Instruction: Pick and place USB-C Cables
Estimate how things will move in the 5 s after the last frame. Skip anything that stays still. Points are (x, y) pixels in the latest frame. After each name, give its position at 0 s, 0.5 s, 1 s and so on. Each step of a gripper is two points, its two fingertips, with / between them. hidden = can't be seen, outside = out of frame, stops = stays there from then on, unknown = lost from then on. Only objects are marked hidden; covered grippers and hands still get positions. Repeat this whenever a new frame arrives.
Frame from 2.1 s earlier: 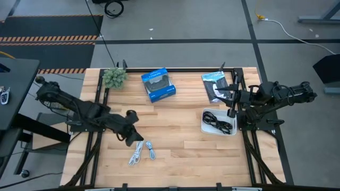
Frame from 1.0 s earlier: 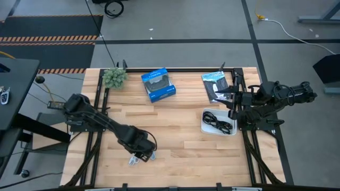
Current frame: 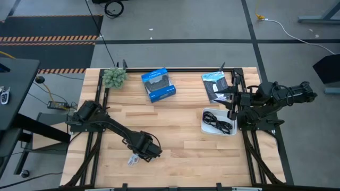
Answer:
white coiled cable: (137, 153) (136, 153) (137, 150) (149, 136) (157, 116) (165, 96) (168, 96) (171, 100) (168, 97) (171, 80) (175, 80)
robot's left gripper: (135, 150)/(140, 154) (137, 152)/(138, 152) (140, 148)/(141, 149) (153, 129)/(154, 130) (159, 106)/(160, 108) (162, 96)/(163, 97) (173, 103)/(174, 105) (171, 102)/(171, 104) (166, 99)/(166, 101) (170, 85)/(171, 87) (172, 85)/(172, 87)
robot's right gripper: (213, 100)/(214, 93) (213, 100)/(214, 93) (212, 99)/(213, 93) (212, 100)/(212, 94) (212, 100)/(212, 94) (208, 102)/(208, 95) (208, 102)/(208, 95) (199, 99)/(200, 93) (188, 94)/(189, 84) (182, 93)/(183, 76) (176, 88)/(177, 69)

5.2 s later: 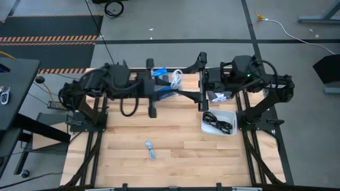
white coiled cable: (176, 80) (179, 80) (183, 80) (187, 86) (193, 95) (199, 105) hidden hidden hidden hidden hidden
robot's left gripper: (176, 86)/(177, 89) (180, 86)/(180, 88) (179, 78)/(180, 87) (171, 76)/(174, 93) (165, 85)/(167, 100) (160, 87)/(162, 101) (156, 87)/(158, 101) stops
robot's right gripper: (175, 91)/(175, 72) (171, 89)/(171, 75) (172, 83)/(172, 80) (179, 86)/(179, 84) (189, 95)/(189, 93) (196, 108)/(196, 106) (204, 117)/(205, 115) (214, 122)/(214, 121) stops

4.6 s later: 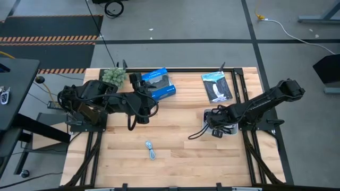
light blue coiled cable: (150, 150) (150, 150) (150, 150) (150, 150) (150, 150) (150, 150) (150, 150) (150, 150) (152, 150) (162, 146) (182, 131)
robot's left gripper: (156, 88)/(158, 102) (155, 92)/(157, 106) (151, 111)/(151, 123) (155, 130)/(152, 141) (155, 139)/(150, 149) (154, 144)/(149, 153) (151, 146)/(146, 150) (150, 146)/(148, 148) (149, 145)/(149, 146) (161, 142)/(160, 143) (179, 128)/(179, 129)
robot's right gripper: (214, 124)/(214, 123) (213, 125)/(213, 123) (211, 130)/(213, 124) (209, 130)/(210, 123) (210, 128)/(211, 120) (208, 127)/(210, 119) (208, 127)/(209, 119) (207, 127)/(208, 118) (206, 127)/(208, 119) (202, 125)/(203, 117) (198, 119)/(199, 108)

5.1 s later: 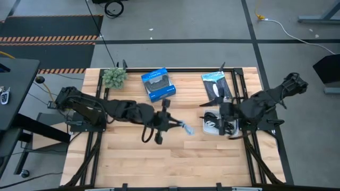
light blue coiled cable: (186, 127) (189, 120) (192, 112) (193, 108) (193, 110) (195, 113) hidden hidden hidden hidden hidden
robot's left gripper: (181, 124)/(181, 125) (188, 111)/(188, 112) (188, 107)/(188, 108) (188, 106)/(188, 107) (186, 104)/(186, 112) (173, 106)/(173, 114) (164, 109)/(164, 115) (162, 109)/(162, 116) (162, 109)/(162, 116) (159, 109)/(159, 116) (147, 108)/(147, 115)
robot's right gripper: (199, 117)/(199, 106) (198, 119)/(198, 107) (189, 115)/(191, 103) (186, 109)/(187, 103) (185, 108)/(186, 106) (189, 114)/(189, 112) (203, 121)/(203, 119) (217, 124)/(217, 123) (218, 127)/(219, 125) (219, 127)/(221, 122) (215, 119)/(216, 112)

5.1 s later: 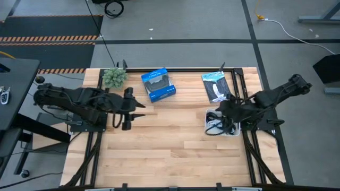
robot's left gripper: (146, 108)/(145, 115) (140, 108)/(140, 115) (135, 104)/(136, 110) (135, 108)/(135, 112) (134, 106)/(135, 109) stops
robot's right gripper: (214, 118)/(216, 111) (211, 119)/(211, 112) (208, 116)/(208, 108) (207, 115)/(207, 109) (208, 116)/(207, 110) stops

